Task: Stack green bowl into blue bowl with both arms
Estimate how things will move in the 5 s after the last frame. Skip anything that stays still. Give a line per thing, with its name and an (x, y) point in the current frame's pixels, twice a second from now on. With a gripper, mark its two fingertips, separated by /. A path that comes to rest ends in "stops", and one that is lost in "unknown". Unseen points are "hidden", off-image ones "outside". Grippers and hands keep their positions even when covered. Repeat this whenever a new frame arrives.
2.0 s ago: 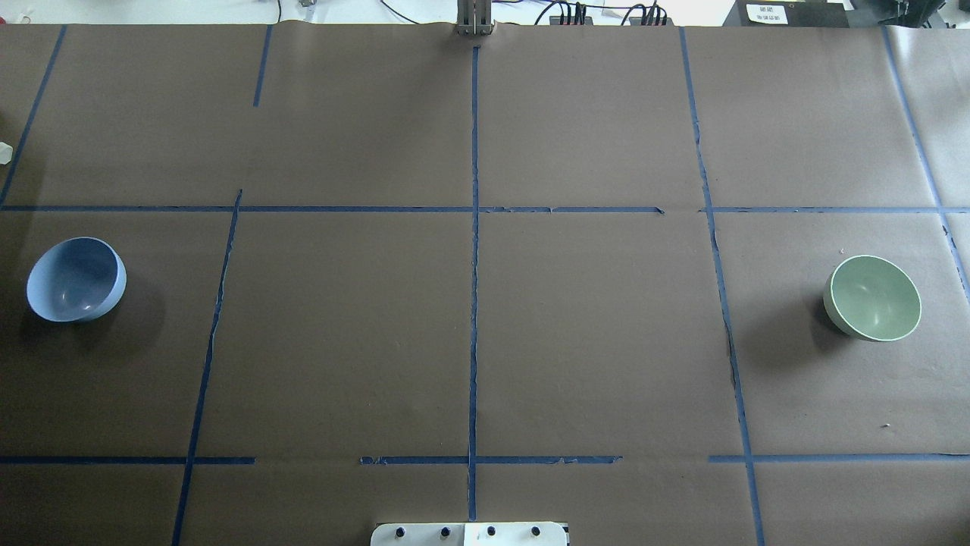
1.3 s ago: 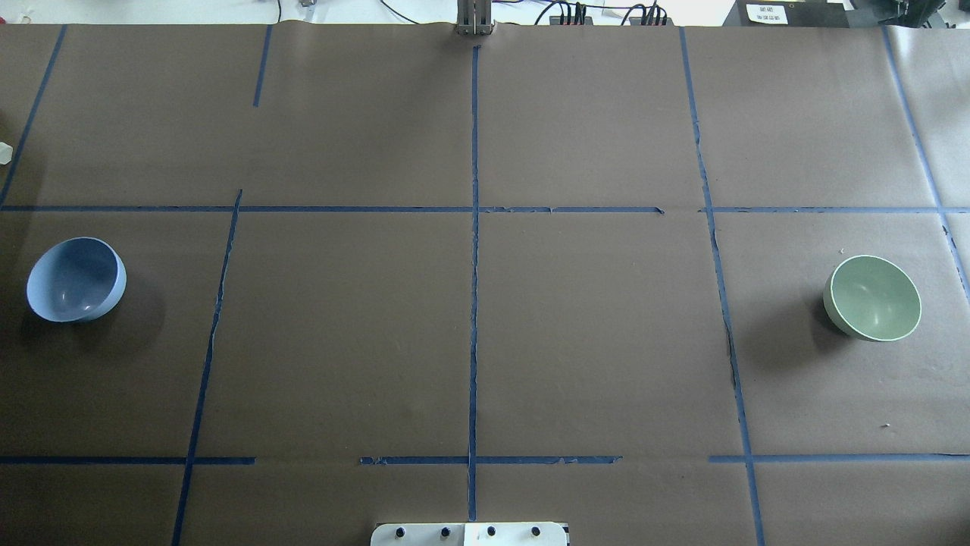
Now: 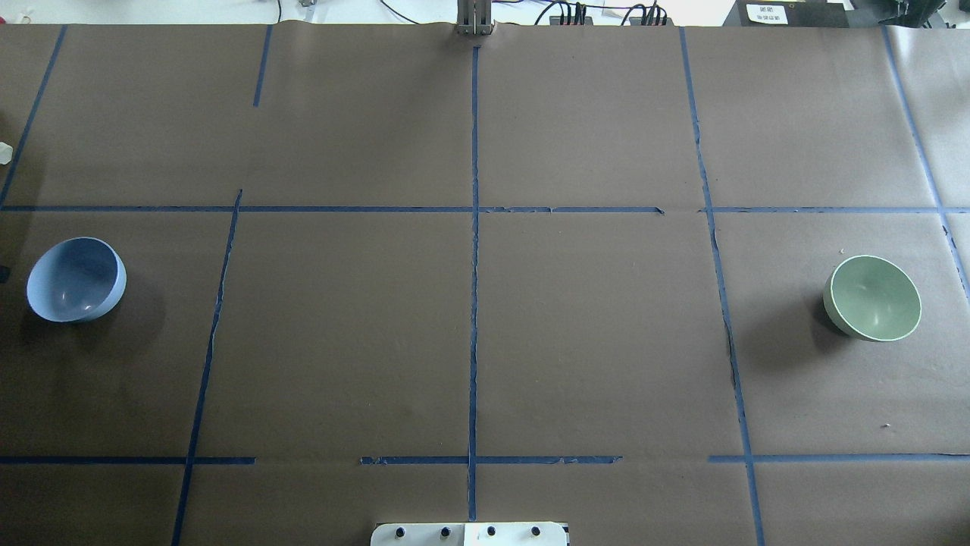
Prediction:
blue bowl: (76, 279) (76, 279) (77, 278) (106, 264) (191, 239) (362, 245) (450, 266) (473, 270) stops
robot's left gripper: outside/(13, 286) outside/(44, 276) (29, 288)/(76, 289) (68, 286)/(75, 286) (143, 245)/(145, 244) (335, 261)/(338, 260) (430, 283)/(433, 282) (438, 286)/(442, 285) (410, 276)/(451, 262) (240, 238)/(298, 236) outside/(12, 220)

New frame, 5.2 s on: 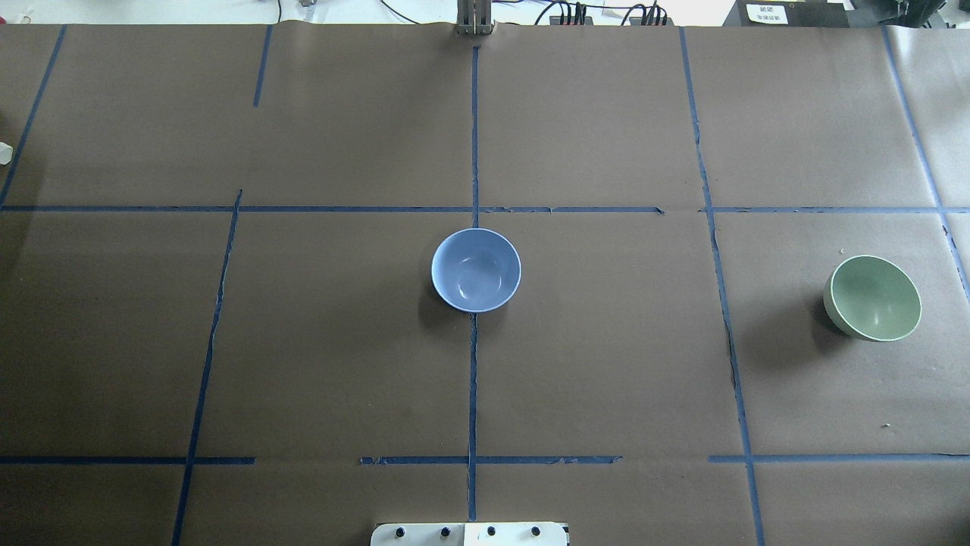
green bowl: (871, 297) (871, 297) (871, 297) (870, 297) (843, 281) (717, 247) (545, 227) (480, 247) (476, 260) (475, 269) (476, 274)
robot's right gripper: outside (941, 254)/outside (892, 283)/(939, 286) (885, 302)/(915, 303) (878, 295)/(880, 295) (766, 234)/(768, 234) (582, 244)/(584, 245) (517, 269)/(520, 270) (514, 279)/(517, 280) (513, 287)/(515, 288) (513, 292)/(515, 293)

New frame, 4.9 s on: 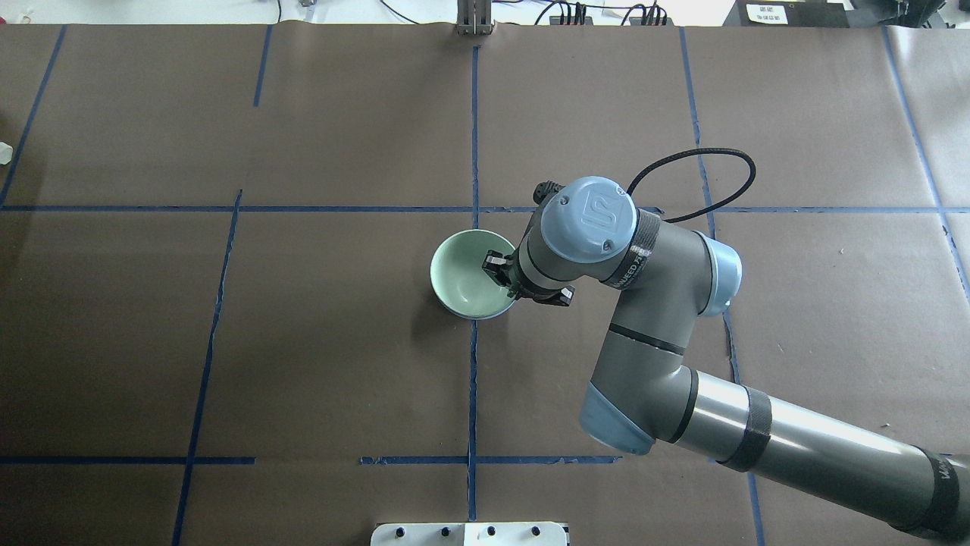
robot's right gripper: (512, 292)/(514, 293) (515, 290)/(517, 291) (510, 285)/(522, 290) (513, 245)/(566, 265) (657, 176)/(719, 178) (902, 176)/(960, 163) outside outside stops

